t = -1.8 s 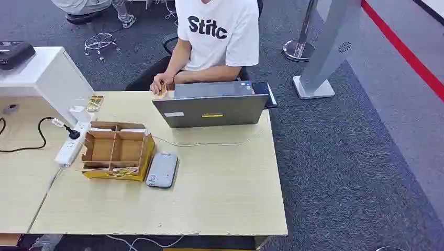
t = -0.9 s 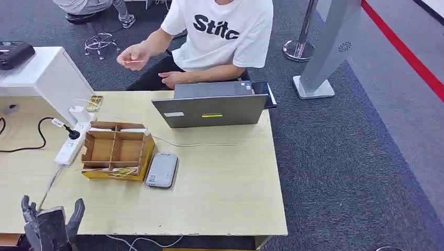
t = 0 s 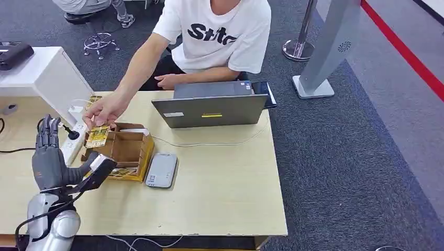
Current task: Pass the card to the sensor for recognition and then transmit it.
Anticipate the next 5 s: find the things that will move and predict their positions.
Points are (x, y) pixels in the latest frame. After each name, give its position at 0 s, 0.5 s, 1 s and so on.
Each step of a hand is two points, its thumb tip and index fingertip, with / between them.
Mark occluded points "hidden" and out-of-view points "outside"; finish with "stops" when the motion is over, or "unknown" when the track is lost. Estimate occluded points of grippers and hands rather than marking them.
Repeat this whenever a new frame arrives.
yellow printed card: (98, 136) (85, 125) (101, 125) (151, 138) (160, 155) (168, 168) (149, 151) (114, 125) (112, 108) (134, 89) (156, 107)
grey robot hand: (95, 154)/(58, 119) (82, 132)/(75, 110) (99, 130)/(99, 124) (148, 144)/(146, 137) (159, 159)/(159, 151) (168, 170)/(168, 162) (151, 153)/(150, 145) (118, 127)/(114, 120) (111, 131)/(103, 115) (133, 152)/(124, 116) (161, 178)/(161, 142)
human hand on the left: (98, 123)/(89, 128) (83, 116)/(74, 116) (92, 105)/(83, 110) (142, 89)/(142, 91) (146, 92)/(144, 94) (149, 95)/(146, 96) (139, 88)/(135, 89) (117, 93)/(110, 93) (112, 105)/(104, 107) (131, 88)/(124, 93) (148, 104)/(143, 107)

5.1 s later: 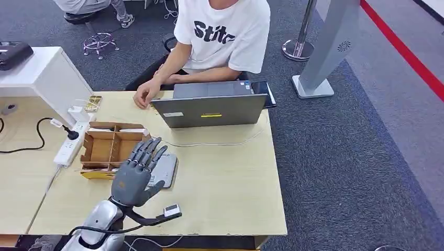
yellow printed card: hidden hidden (124, 171) (124, 171) (124, 171) (124, 171) (120, 162) (114, 149) (109, 137) (129, 124) (149, 111)
grey robot hand: (163, 182)/(166, 147) (142, 192)/(151, 159) (128, 189)/(135, 157) (122, 188)/(127, 153) (119, 185)/(122, 156) (118, 182)/(117, 162) (113, 171)/(112, 155) (107, 157)/(106, 146) (101, 143)/(100, 136) (76, 159)/(59, 172) (52, 176)/(18, 208)
human hand on the left: (147, 103)/(142, 107) (147, 103)/(144, 107) (147, 103)/(144, 107) (147, 103)/(144, 107) (147, 103)/(144, 107) (147, 103)/(144, 107) (136, 111)/(131, 115) (122, 121)/(115, 125) (108, 131)/(99, 135) (127, 118)/(120, 123) (146, 105)/(141, 111)

